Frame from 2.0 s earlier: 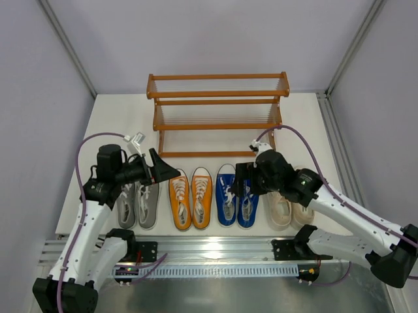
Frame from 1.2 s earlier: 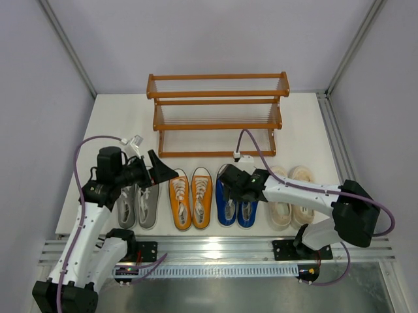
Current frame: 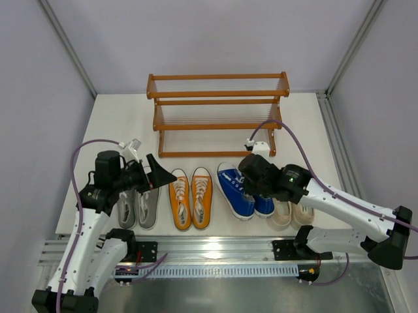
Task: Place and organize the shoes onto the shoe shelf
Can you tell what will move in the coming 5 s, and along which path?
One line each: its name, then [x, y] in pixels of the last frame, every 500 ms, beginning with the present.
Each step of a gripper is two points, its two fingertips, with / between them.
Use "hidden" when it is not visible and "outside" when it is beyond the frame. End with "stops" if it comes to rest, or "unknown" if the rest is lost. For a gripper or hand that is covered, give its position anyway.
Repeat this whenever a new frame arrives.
blue sneaker: [235, 191] [242, 159] [243, 104] [244, 77] [251, 67] [250, 70] [247, 74] stops
blue sneaker: [259, 188] [268, 154] [269, 101] [267, 74] [272, 67] [271, 69] [269, 73] stops
robot's left gripper: [162, 183]/[176, 178] [161, 182]/[176, 177] [162, 182]/[176, 176] [162, 180]/[176, 174] [162, 181]/[176, 175] [162, 182]/[176, 175] [163, 182]/[176, 176] [163, 182]/[176, 176] [164, 180]/[177, 174] [179, 189]/[198, 186] [179, 187]/[200, 185]
robot's right gripper: [245, 185]/[248, 185] [255, 149]/[258, 148] [258, 92]/[261, 91] [255, 69]/[258, 69] [263, 60]/[266, 60] [254, 66]/[257, 66] [258, 68]/[260, 68] [253, 48]/[280, 48] [241, 107]/[271, 101] [274, 143]/[302, 145] [279, 112]/[312, 116]

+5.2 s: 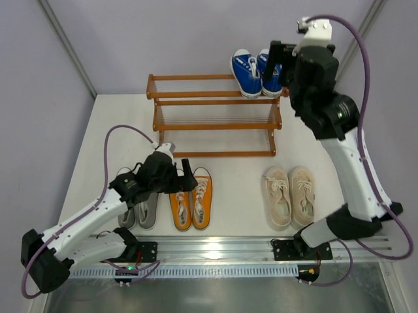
blue sneaker: [246, 73] [246, 73] [246, 74] [246, 77] [247, 81] stops
blue sneaker: [270, 73] [269, 74] [269, 74] [269, 77] [271, 81] [267, 85] [266, 83] [267, 83] stops
robot's left gripper: [175, 185]/[197, 183] [165, 188]/[187, 186] [163, 191]/[185, 188] [161, 192]/[183, 189] [160, 192]/[182, 189] [160, 192]/[182, 189] [160, 193]/[182, 190] [160, 193]/[182, 190] [162, 191]/[183, 188] [175, 200]/[198, 200] [183, 202]/[198, 203]
robot's right gripper: [271, 60]/[305, 62] [246, 67]/[272, 62] [255, 72]/[259, 72] [258, 72]/[259, 71] [261, 78]/[262, 78] [256, 81]/[257, 81] [259, 81]/[259, 81] [250, 75]/[267, 77] [263, 74]/[292, 76] [281, 135]/[308, 138] [271, 157]/[296, 160]

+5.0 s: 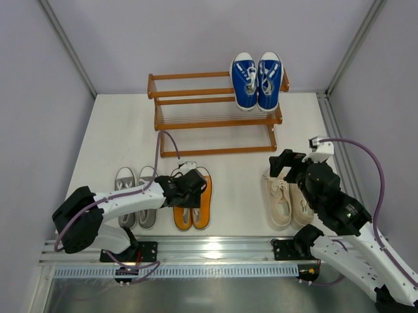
orange sneaker: [181, 200] [182, 185] [183, 147] [173, 91] [167, 70] [163, 74] [161, 74] [163, 77] stops
orange sneaker: [202, 198] [202, 185] [206, 151] [199, 95] [194, 72] [190, 74] [187, 74] [187, 78] [186, 82] stops
robot's left gripper: [184, 202]/[196, 202] [188, 203]/[189, 203] [188, 155]/[190, 156] [180, 93]/[182, 93] [178, 80]/[180, 80] [172, 80]/[174, 80] [169, 80]/[171, 79] [165, 76]/[179, 74] [156, 74]/[182, 68] [155, 63]/[181, 57] [162, 74]/[179, 73]

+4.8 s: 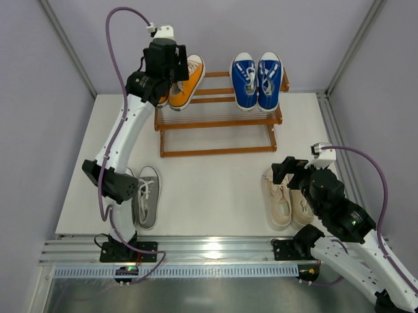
robot's left gripper: [161, 71]/[182, 69] [172, 74]/[173, 74] [171, 73]/[171, 73] [172, 74]/[173, 73] [173, 73]/[173, 73] [175, 73]/[175, 72] [172, 76]/[182, 71] [157, 75]/[182, 63] [155, 102]/[178, 94] [178, 164]/[197, 163] [177, 178]/[194, 175]
robot's right gripper: [273, 164]/[298, 166] [273, 164]/[297, 166] [273, 164]/[297, 166] [273, 164]/[297, 166] [273, 164]/[298, 166] [273, 165]/[298, 166] [273, 165]/[298, 166] [273, 165]/[298, 166] [277, 161]/[302, 165] [287, 182]/[309, 195] [285, 186]/[305, 200]

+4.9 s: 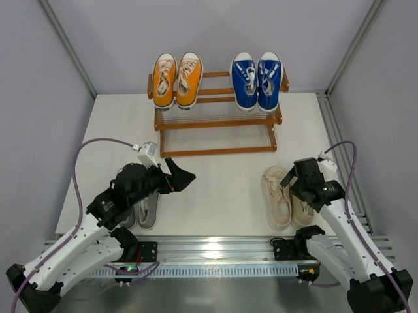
beige sneaker: [278, 198] [278, 198] [267, 199] [244, 204] [222, 205] [207, 205] [207, 205] [208, 205] [217, 205] [228, 197] [233, 178]
beige sneaker: [302, 197] [302, 197] [291, 198] [265, 197] [240, 192] [223, 188] [223, 188] [223, 188] [234, 191] [247, 185] [255, 169]
robot's left gripper: [177, 177]/[194, 175] [178, 179]/[195, 176] [178, 182]/[195, 179] [171, 183]/[190, 180] [164, 184]/[183, 181] stops
robot's right gripper: [287, 184]/[308, 199] [283, 190]/[295, 198] [285, 195]/[286, 196] [247, 201]/[248, 200] [228, 194]/[229, 194] [207, 193]/[226, 183] [214, 201]/[230, 189] [221, 205]/[223, 202] [228, 204]/[229, 203] [245, 196]/[245, 196] [249, 180]/[250, 180]

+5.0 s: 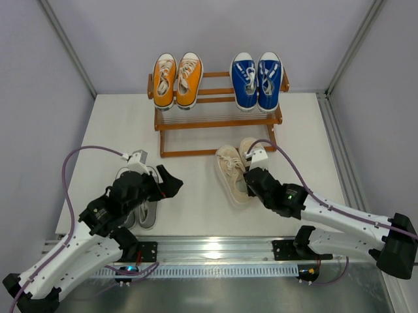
beige sneaker: [233, 176] [237, 166] [238, 157] [234, 149] [233, 145] [234, 143] [236, 141] [238, 138] stops
beige sneaker: [255, 167] [260, 160] [259, 151] [256, 145] [255, 141] [256, 139] [257, 137] [259, 134] stops
robot's left gripper: [162, 185]/[182, 182] [160, 186]/[180, 182] [158, 187]/[177, 183] [155, 189]/[175, 186] [154, 189]/[174, 185] [153, 189]/[173, 185] stops
robot's right gripper: [249, 179]/[250, 179] [252, 169]/[253, 169] [252, 157]/[252, 157] [248, 150]/[249, 150] [246, 140]/[246, 140] [247, 142]/[248, 142] [249, 141]/[249, 141] [252, 138]/[253, 138] [252, 134]/[253, 134] [244, 126]/[260, 125] [248, 133]/[265, 131]

